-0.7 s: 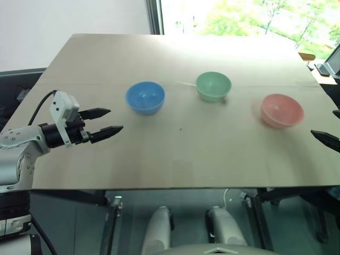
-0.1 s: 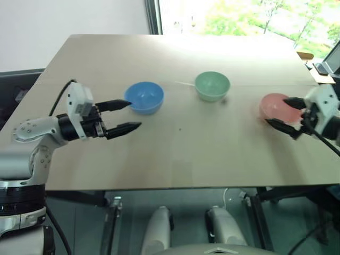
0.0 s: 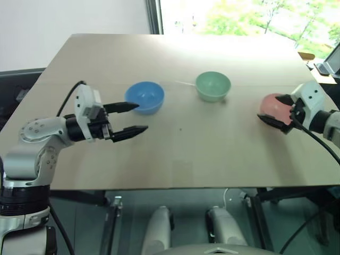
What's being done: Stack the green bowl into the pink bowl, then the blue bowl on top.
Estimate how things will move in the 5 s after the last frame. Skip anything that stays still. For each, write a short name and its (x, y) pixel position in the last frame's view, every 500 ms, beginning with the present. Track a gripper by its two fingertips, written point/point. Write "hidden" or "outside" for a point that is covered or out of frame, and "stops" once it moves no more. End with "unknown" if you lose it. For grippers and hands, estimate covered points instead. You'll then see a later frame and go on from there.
pink bowl: (282, 111) (255, 113) (228, 115) (208, 117) (200, 117) (197, 117) (197, 117) (198, 117) (200, 118) stops
green bowl: (213, 87) (213, 87) (213, 87) (213, 87) (212, 86) (208, 86) (210, 84) (213, 77) (202, 90) (202, 115) (202, 115)
left gripper: (140, 105)/(148, 127) (141, 101)/(151, 122) (141, 97)/(154, 118) (138, 96)/(153, 115) (131, 97)/(147, 116) (132, 96)/(148, 115) (128, 99)/(145, 118) (126, 99)/(144, 119) (124, 101)/(143, 120) (124, 99)/(142, 116) (136, 98)/(150, 115)
right gripper: (275, 97)/(257, 115) (249, 108)/(236, 122) (224, 120)/(214, 129) (207, 117)/(201, 127) (209, 97)/(205, 113) (225, 92)/(221, 106) (219, 91)/(217, 103) (218, 93)/(216, 98) (206, 92)/(206, 106) (222, 90)/(217, 114) (254, 85)/(241, 107)

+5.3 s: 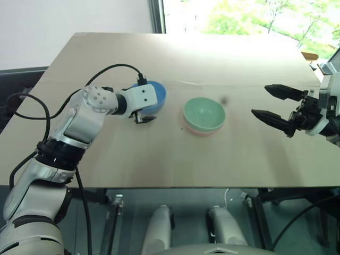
blue bowl: (146, 97) (148, 95) (166, 94) (209, 97) (203, 110) (207, 110) stops
left gripper: (144, 97)/(157, 117) (149, 104)/(154, 117) (167, 107)/(169, 113) (201, 110)/(200, 117) (189, 78)/(190, 96) (157, 94)/(165, 107) (157, 102)/(165, 114) (158, 103)/(166, 114) (164, 104)/(171, 116) (167, 99)/(175, 112) (155, 108)/(162, 120)
right gripper: (264, 87)/(251, 110) (259, 88)/(246, 113) (265, 93)/(250, 118) (280, 108)/(264, 131) (279, 111)/(263, 134) (279, 114)/(266, 138) (283, 116)/(269, 139) (283, 110)/(268, 133) (283, 113)/(268, 135) (279, 112)/(264, 134) (284, 114)/(268, 136)

